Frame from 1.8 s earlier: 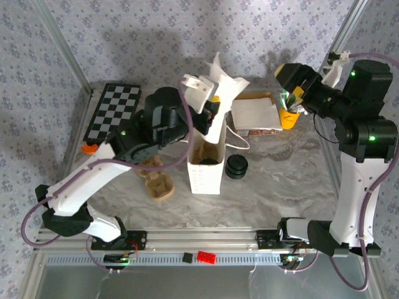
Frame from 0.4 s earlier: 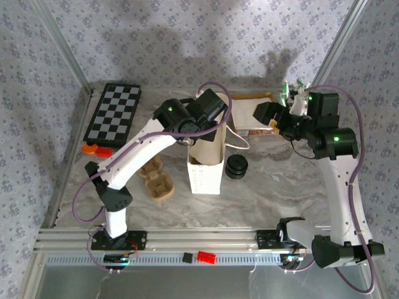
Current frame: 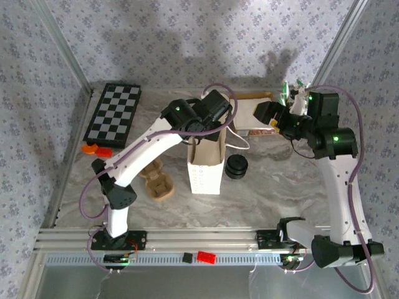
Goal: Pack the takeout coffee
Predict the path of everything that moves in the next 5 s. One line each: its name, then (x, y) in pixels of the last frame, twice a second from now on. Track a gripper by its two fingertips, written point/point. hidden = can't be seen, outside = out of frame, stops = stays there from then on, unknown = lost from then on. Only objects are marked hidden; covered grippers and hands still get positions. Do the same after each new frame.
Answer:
white paper napkin: (254, 114) (254, 114) (254, 114) (254, 114) (254, 114) (256, 114) (262, 115) (268, 118) (271, 120) (256, 134) (243, 132)
robot's left gripper: (203, 126)/(212, 129) (194, 120)/(204, 123) (176, 118)/(187, 120) (167, 116)/(178, 118) (166, 115)/(177, 117) (165, 115)/(178, 118) (180, 114)/(197, 122) (236, 117)/(252, 134) (257, 131)/(264, 138) (258, 133)/(258, 133) (242, 126)/(242, 126)
robot's right gripper: (255, 112)/(271, 123) (261, 121)/(278, 132) (264, 125)/(277, 138) (262, 125)/(269, 133) (264, 126)/(265, 127) (265, 114)/(265, 114) (273, 104)/(273, 104) (278, 109)/(278, 109) (278, 114)/(278, 114) (280, 106)/(289, 114) (269, 111)/(286, 115)

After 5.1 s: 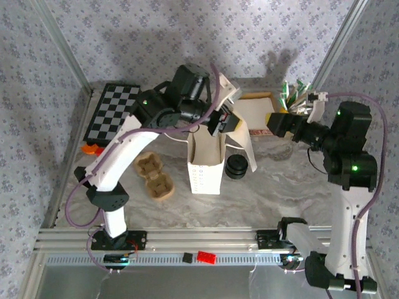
white paper napkin: (240, 129) (225, 131) (219, 131) (216, 130) (211, 131) (210, 133) (213, 126) (217, 122) (215, 123) (213, 123) (218, 122)
robot's left gripper: (239, 122)/(239, 122) (223, 133)/(223, 133) (219, 134)/(219, 134) (216, 131)/(216, 131) (213, 128)/(213, 128) (216, 125)/(216, 125) (215, 113)/(215, 113) (215, 111)/(215, 111) (217, 114)/(217, 114) (218, 114)/(218, 114) (199, 102)/(209, 115)
robot's right gripper: (268, 115)/(284, 116) (239, 132)/(253, 114) (224, 144)/(233, 118) (219, 154)/(229, 124) (213, 146)/(223, 117) (214, 149)/(228, 120) (226, 144)/(243, 117) (231, 129)/(242, 112) (222, 134)/(227, 120) (218, 124)/(219, 121) (221, 122)/(222, 122)

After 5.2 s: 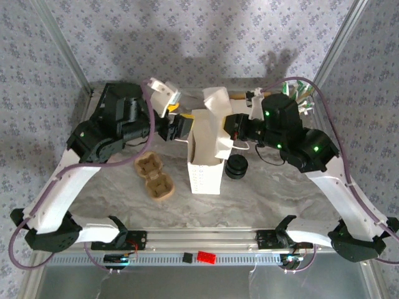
white paper napkin: (219, 122) (208, 127) (208, 135) (208, 143) stops
robot's left gripper: (177, 105)/(192, 117) (164, 118)/(181, 125) (160, 120)/(178, 125) (158, 118)/(176, 123) (157, 118)/(176, 124) (153, 118)/(172, 123) (151, 119)/(169, 123) (139, 121)/(159, 123) (105, 137)/(128, 132) (92, 168)/(114, 158) (107, 154)/(129, 150)
robot's right gripper: (224, 122)/(224, 122) (210, 126)/(211, 127) (209, 134)/(215, 136) (211, 131)/(212, 131) (206, 131)/(214, 131) (209, 127)/(210, 127) (207, 126)/(211, 126) (203, 125)/(207, 124) (247, 113)/(271, 116) (284, 156)/(307, 165) (274, 145)/(296, 150)

